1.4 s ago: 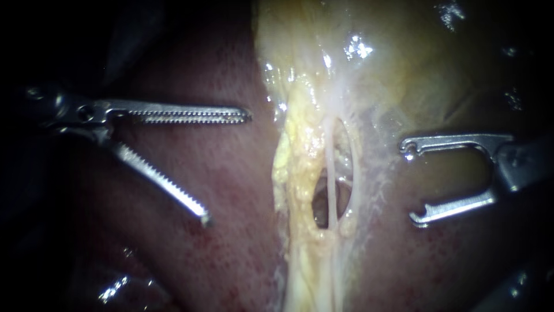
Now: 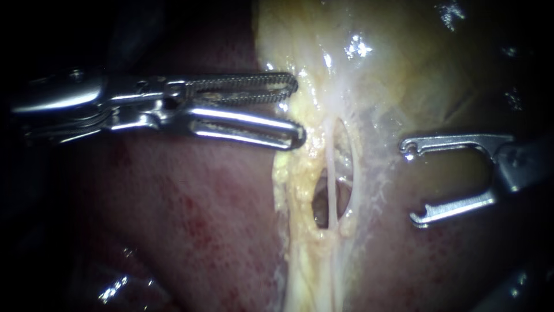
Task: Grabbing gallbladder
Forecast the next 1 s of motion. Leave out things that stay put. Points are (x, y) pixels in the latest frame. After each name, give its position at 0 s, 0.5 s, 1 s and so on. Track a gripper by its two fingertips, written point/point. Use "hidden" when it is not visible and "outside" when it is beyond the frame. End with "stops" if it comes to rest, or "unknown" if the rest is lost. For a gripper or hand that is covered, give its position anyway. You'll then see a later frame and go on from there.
left gripper: (297, 82)/(305, 137) (311, 100)/(318, 137) (313, 103)/(313, 117)

